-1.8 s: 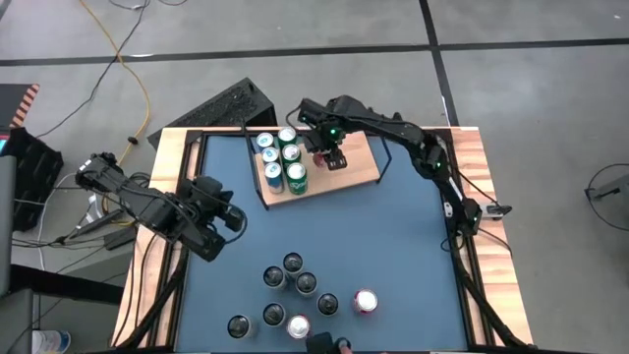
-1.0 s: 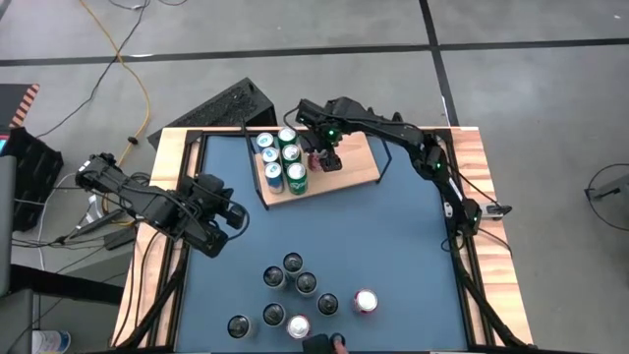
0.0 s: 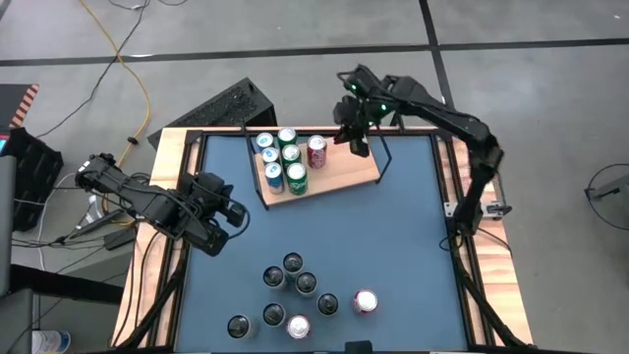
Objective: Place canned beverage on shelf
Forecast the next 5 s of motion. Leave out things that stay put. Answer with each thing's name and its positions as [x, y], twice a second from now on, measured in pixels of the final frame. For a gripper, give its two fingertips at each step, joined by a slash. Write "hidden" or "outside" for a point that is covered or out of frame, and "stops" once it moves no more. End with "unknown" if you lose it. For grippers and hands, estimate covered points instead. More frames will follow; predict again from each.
robot's right gripper: [335, 142]/[334, 140] [331, 153]/[331, 153] [326, 157]/[326, 157] [323, 153]/[323, 153] [316, 159]/[316, 159] [314, 152]/[314, 152] [315, 148]/[315, 148] [342, 179]/[342, 178] [365, 252]/[370, 237] [372, 284]/[383, 270] [371, 276]/[380, 260]

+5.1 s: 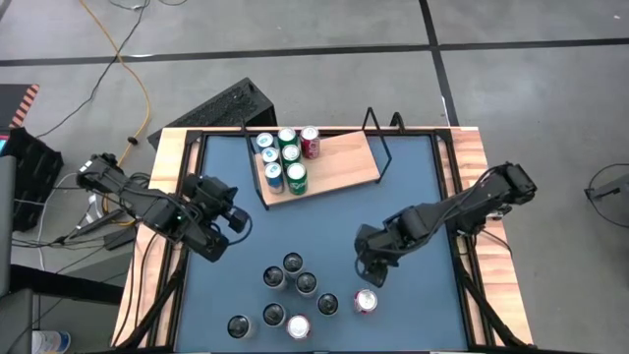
robot's left gripper: [239, 189]/[239, 189] [249, 193]/[249, 193] [250, 195]/[250, 195] [250, 196]/[250, 196] [254, 197]/[254, 197] [262, 209]/[262, 209] [262, 209]/[262, 209] [262, 210]/[262, 210] [262, 210]/[262, 210] [263, 217]/[263, 217] [267, 222]/[267, 222]
robot's right gripper: [370, 273]/[378, 256] [374, 260]/[381, 241] [366, 285]/[374, 265] [359, 300]/[368, 279] [361, 304]/[373, 280] [359, 307]/[379, 287] [356, 306]/[377, 287] [353, 310]/[374, 293] [359, 307]/[375, 295] [361, 272]/[370, 255] [348, 223]/[348, 204]

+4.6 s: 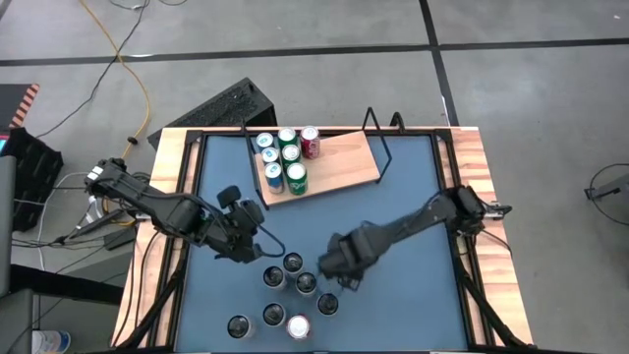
robot's left gripper: [263, 220]/[263, 220] [269, 218]/[269, 218] [272, 183]/[272, 183] [272, 173]/[272, 173] stops
robot's right gripper: [356, 262]/[363, 245] [346, 211]/[345, 193] [342, 169]/[339, 153] [335, 170]/[331, 154] [335, 175]/[331, 159] [330, 176]/[325, 161] [323, 174]/[318, 155] [321, 158]/[318, 136] [338, 151]/[341, 136] [330, 154]/[331, 144] [329, 149]/[329, 141]

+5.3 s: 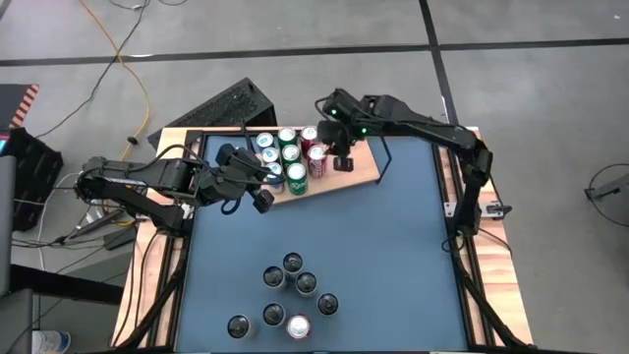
red soda can: [316, 162] [316, 162] [317, 162] [317, 162] [319, 158] [320, 158] [324, 161] [327, 165] [331, 168] stops
robot's right gripper: [324, 153]/[324, 145] [316, 160]/[316, 155] [318, 161]/[317, 157] [323, 161]/[323, 157] [327, 154]/[326, 150] [325, 160]/[324, 157] [330, 164]/[330, 164] [331, 164]/[331, 164] [335, 156]/[335, 156] [356, 178]/[356, 171] [339, 174]/[346, 158]

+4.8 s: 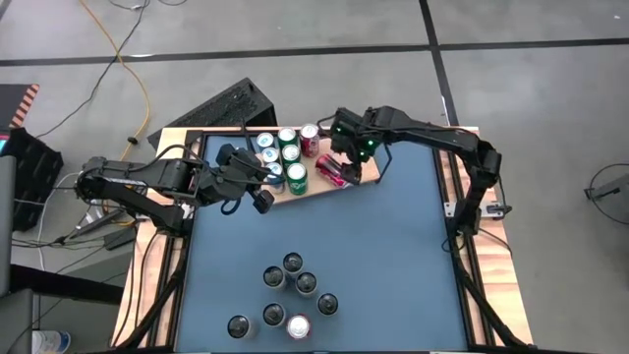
red soda can: [332, 171] [330, 174] [325, 174] hidden hidden [353, 192] [362, 213] [367, 207] [367, 215] [356, 225] [339, 232]
robot's left gripper: [271, 169]/[271, 169] [271, 169]/[271, 169] [271, 170]/[271, 170] [272, 171]/[272, 171] [272, 171]/[272, 171] [273, 175]/[273, 175] [274, 180]/[274, 180] [276, 186]/[276, 186] stops
robot's right gripper: [343, 175]/[348, 160] [335, 171]/[343, 156] [333, 185]/[341, 171] [342, 186]/[346, 173] [362, 167]/[361, 152] [370, 180]/[362, 167] [375, 214]/[363, 203] [381, 198]/[363, 194] [379, 215]/[362, 213] [370, 222]/[354, 217] [366, 236]/[354, 221]

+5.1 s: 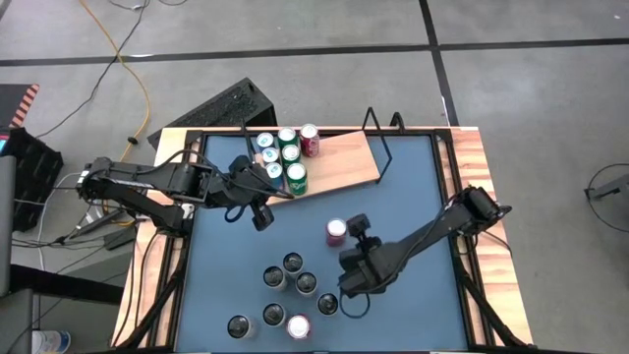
robot's left gripper: [277, 190]/[277, 190] [280, 200]/[280, 200] [290, 222]/[290, 222] [295, 199]/[295, 199] [296, 192]/[296, 192] [293, 214]/[294, 220] [249, 190]/[246, 202] [206, 154]/[206, 162] [209, 154]/[210, 164] [209, 152]/[211, 161] [207, 148]/[211, 157]
robot's right gripper: [364, 240]/[355, 221] [341, 250]/[353, 228] [319, 235]/[338, 222] [348, 215]/[364, 201] [344, 223]/[364, 210] [334, 238]/[353, 224] [323, 227]/[344, 217] [326, 231]/[345, 221] [325, 237]/[342, 227] [340, 237]/[341, 220] [356, 243]/[346, 226]

